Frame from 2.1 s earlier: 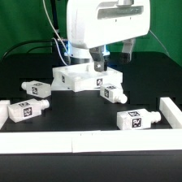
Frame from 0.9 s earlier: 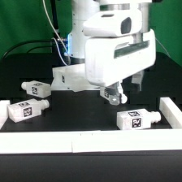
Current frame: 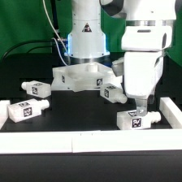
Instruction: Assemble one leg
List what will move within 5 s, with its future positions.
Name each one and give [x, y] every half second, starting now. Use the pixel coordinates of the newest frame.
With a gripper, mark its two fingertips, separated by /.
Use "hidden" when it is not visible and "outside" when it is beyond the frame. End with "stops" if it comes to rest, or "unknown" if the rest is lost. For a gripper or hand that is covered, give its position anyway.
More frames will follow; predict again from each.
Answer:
white table leg: [138, 119] [136, 121] [135, 121] [136, 121] [136, 121] [135, 121] [135, 121] [133, 120] [120, 117] [77, 116] [60, 123]
gripper: [143, 114]/[148, 104] [140, 119]/[140, 110] [139, 120]/[137, 112] [142, 118]/[143, 109] [150, 118]/[153, 107] [134, 126]/[137, 114] [129, 129]/[133, 118] [130, 126]/[132, 121] [116, 119]/[118, 114] [73, 120]/[76, 115] [55, 129]/[59, 123]

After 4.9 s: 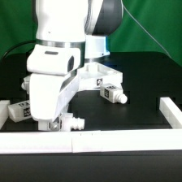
white table leg: [113, 93] [113, 93] [113, 93] [113, 93] [113, 93] [113, 93] [113, 93] [113, 93] [124, 92] [138, 90] [149, 88]
gripper: [56, 127]/[60, 122] [55, 129]/[59, 123] [52, 117]/[64, 107] [80, 88]/[97, 83] [88, 87]/[105, 83] [103, 89]/[122, 84] [106, 92]/[125, 87] [107, 96]/[122, 91] [116, 94]/[124, 91] [146, 89]/[154, 87] [147, 89]/[155, 87]

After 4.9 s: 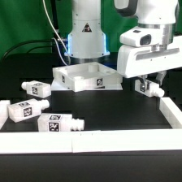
white square tabletop: [87, 76] [87, 76] [87, 76] [87, 76] [87, 76] [87, 76] [87, 76] [86, 77] [84, 77] [88, 70] [99, 63]
gripper: [147, 89]/[155, 87] [137, 79]/[154, 76] [118, 71]/[136, 66] [107, 70]/[126, 66] [73, 66]/[92, 62] [68, 71]/[88, 66] [51, 81]/[70, 77] [54, 83]/[66, 80] [60, 82]/[61, 81] [61, 76]/[63, 76] [68, 64]/[70, 64]

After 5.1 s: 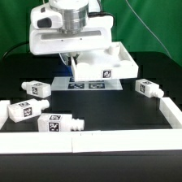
white square tabletop: [102, 62] [105, 65] [111, 74] [114, 82] [120, 91] [127, 101] [133, 113] [132, 117] [132, 117] [134, 117] [134, 117]
gripper: [70, 64]/[72, 64] [71, 65]/[73, 65] [75, 76]/[77, 76] [75, 77]/[77, 77] [88, 99]/[91, 99] [88, 100]/[90, 99] [91, 115]/[93, 115] [90, 119]/[93, 119] [90, 119]/[93, 119] [91, 120]/[94, 120] [83, 120]/[102, 120]

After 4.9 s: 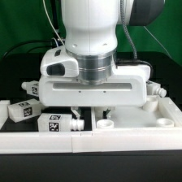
white table leg: [150, 88] [150, 88] [150, 88] [150, 88] [150, 88] [150, 88] [150, 88] [150, 88] [150, 88] [149, 88] [136, 89]
gripper: [86, 120]/[99, 120] [80, 108]/[110, 108] [86, 93]/[116, 93] [114, 82]/[142, 82] [123, 78]/[150, 78] [146, 76]/[168, 73] [149, 79]/[170, 76] [146, 90]/[166, 86] [148, 93]/[160, 90] [149, 92]/[158, 91] [137, 94]/[140, 91]

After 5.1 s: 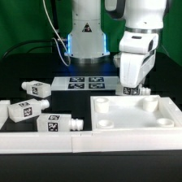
white table leg: [132, 89] [130, 88] [128, 87] [129, 87] [130, 88] stops
gripper: [136, 94]/[139, 91] [139, 89]/[136, 86] [135, 90]/[128, 86] [137, 90]/[129, 86] [138, 91]/[129, 87] [143, 93]/[123, 84] [141, 82]/[125, 72] [138, 82]/[127, 71] [124, 71]/[133, 65] [121, 70]/[137, 67] [120, 69]/[146, 73]

